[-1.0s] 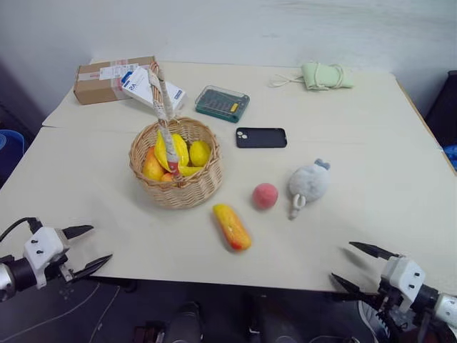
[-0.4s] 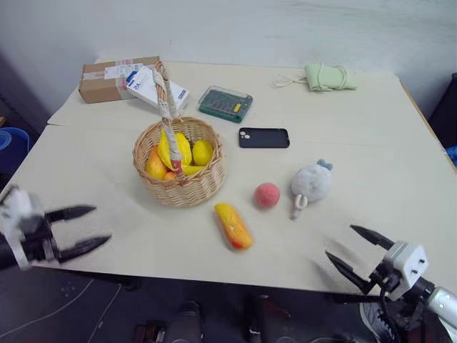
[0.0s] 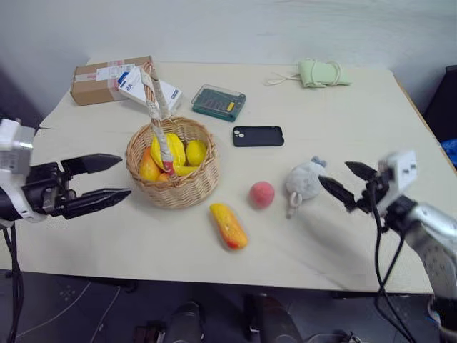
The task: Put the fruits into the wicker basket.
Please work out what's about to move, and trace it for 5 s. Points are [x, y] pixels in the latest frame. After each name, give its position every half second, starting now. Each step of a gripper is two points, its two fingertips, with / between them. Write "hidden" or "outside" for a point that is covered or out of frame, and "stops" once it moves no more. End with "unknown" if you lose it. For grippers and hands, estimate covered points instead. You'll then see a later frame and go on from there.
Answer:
grey plush toy: [306, 182] [302, 183] [426, 179] [436, 189] [433, 186] [436, 192] [434, 191] [431, 189] [427, 186] [429, 186] [432, 187]
yellow-red mango: [228, 226] [229, 226] [234, 227] [225, 227] [224, 227] [226, 230] [223, 230] [209, 232] [244, 172] [219, 151] [188, 157]
pink peach: [261, 194] [262, 194] [268, 195] [257, 194] [255, 194] [258, 196] [256, 196] stops
wicker basket: [172, 158] [174, 158] [179, 157] [166, 159] [164, 161] [166, 161] [164, 162] [161, 163] [157, 164] [159, 163] [160, 162]
left gripper: [123, 159]/[131, 191] [131, 171]/[138, 202] [151, 183]/[157, 212] [154, 174]/[159, 199] [129, 184]/[138, 208] [124, 218]/[133, 252] [124, 218]/[133, 252] [129, 224]/[136, 259] [114, 187]/[129, 219] [118, 183]/[132, 216] [131, 188]/[144, 223]
right gripper: [345, 162]/[318, 176] [308, 172]/[298, 179] [435, 166]/[425, 173] [431, 174]/[419, 180] [448, 174]/[416, 189] [277, 219]/[266, 254] [237, 209]/[226, 238] [214, 227]/[203, 245] [253, 170]/[243, 186] [276, 154]/[262, 174] [303, 169]/[285, 194]

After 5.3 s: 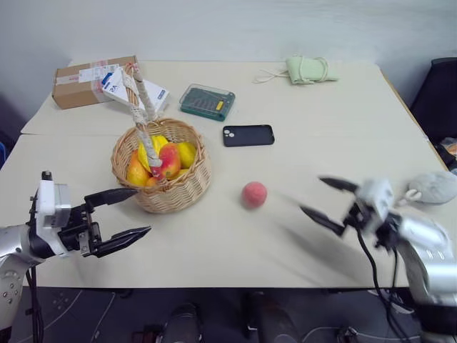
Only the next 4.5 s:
grey plush toy: [433, 188] [427, 183] [426, 184] [420, 180] [419, 179] [420, 180] [421, 181] [421, 181] [424, 184] hidden
yellow-red mango: [169, 161] [162, 162] [162, 163] [158, 164] [157, 165] [154, 166] [164, 155] [177, 140] [224, 127] [347, 139]
pink peach: [254, 194] [249, 195] [248, 195] [222, 142] [165, 140] [165, 146] [181, 137] [197, 123] [248, 115] [368, 133]
wicker basket: [161, 161] [154, 163] [154, 163] [150, 164] [148, 164] [147, 165] [155, 152] [164, 136] [211, 124] [336, 140]
left gripper: [139, 191]/[151, 228] [147, 194]/[157, 230] [148, 200]/[159, 234] [130, 186]/[146, 217] [108, 182]/[131, 205] [93, 186]/[118, 209] [94, 190]/[117, 214] [98, 194]/[119, 218] [110, 196]/[129, 221] [153, 178]/[164, 207]
right gripper: [318, 178]/[299, 207] [288, 181]/[273, 210] [248, 180]/[242, 197] [220, 123]/[214, 136] [162, 108]/[151, 123] [191, 130]/[180, 157] [190, 137]/[181, 161] [174, 138]/[169, 154] [199, 135]/[193, 145] [321, 136]/[316, 143]

